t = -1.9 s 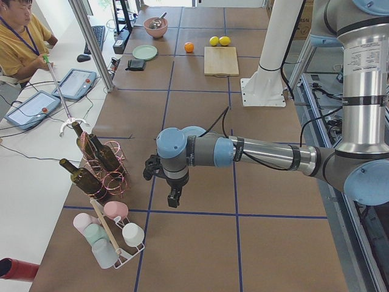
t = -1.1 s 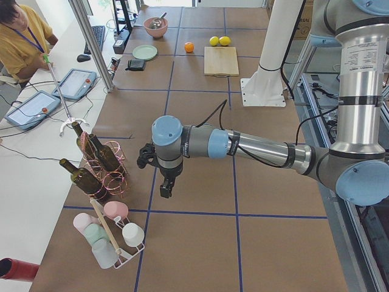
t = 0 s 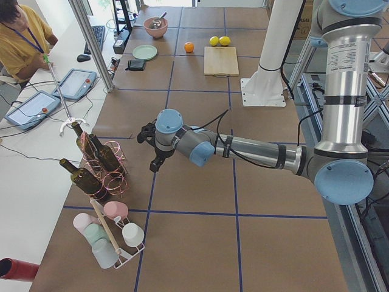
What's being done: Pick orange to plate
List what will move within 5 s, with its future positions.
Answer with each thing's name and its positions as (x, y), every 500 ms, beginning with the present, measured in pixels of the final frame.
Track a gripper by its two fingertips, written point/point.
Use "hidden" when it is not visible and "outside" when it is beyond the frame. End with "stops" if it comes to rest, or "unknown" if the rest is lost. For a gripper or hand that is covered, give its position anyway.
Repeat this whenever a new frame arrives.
light blue plate: (192, 139) (192, 139) (192, 139) (192, 137) (190, 128) (189, 118) (182, 100) (177, 89) (178, 89) stops
robot's left gripper: (157, 170)/(169, 154) (180, 165)/(185, 149) (193, 159)/(193, 145) (194, 158)/(194, 150) (193, 155)/(193, 153) (191, 138)/(191, 138) (180, 112)/(180, 112) (177, 99)/(177, 99) (181, 101)/(181, 97) (178, 102)/(180, 90) (158, 122)/(167, 110)
robot's right gripper: (199, 3)/outside (199, 3)/outside (199, 4)/outside (199, 4)/outside (199, 4)/outside (199, 4)/outside (199, 4)/outside (199, 4)/outside (199, 4)/outside (198, 5)/(197, 0) (190, 8)/(189, 4)

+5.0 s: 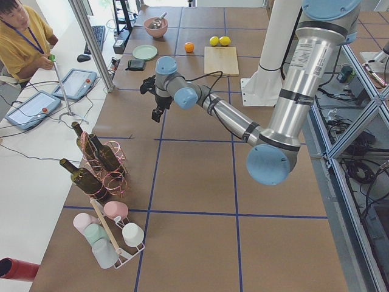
orange: (189, 47) (189, 47) (189, 47) (189, 47) (189, 47) (189, 47) (189, 47) (189, 47) (185, 58) (179, 73) (178, 82)
robot's left gripper: (157, 122)/(167, 110) (148, 172)/(160, 155) (171, 209)/(178, 188) stops
robot's right gripper: (190, 8)/(189, 4) (184, 16)/(183, 12) (183, 28)/(180, 22) (181, 42)/(179, 36) (184, 46)/(182, 40) (187, 50)/(185, 44) (189, 51)/(187, 45) (189, 53)/(187, 48) (183, 61)/(181, 56) (175, 81)/(176, 74) (179, 90)/(180, 83)

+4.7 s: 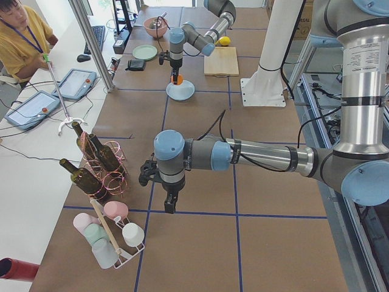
orange: (177, 80) (179, 83) (182, 87) stops
robot's left gripper: (172, 210)/(178, 189) (173, 211)/(179, 189) (173, 211)/(179, 189) (173, 212)/(179, 190) (174, 214)/(180, 193) (181, 213)/(186, 191) (181, 208)/(188, 186) (182, 208)/(189, 186) stops
robot's right gripper: (177, 87)/(177, 80) (180, 92)/(181, 84) (180, 93)/(181, 83) (173, 85)/(174, 76) (173, 54)/(171, 46) (178, 22)/(174, 16) (190, 4)/outside (204, 4)/outside stops

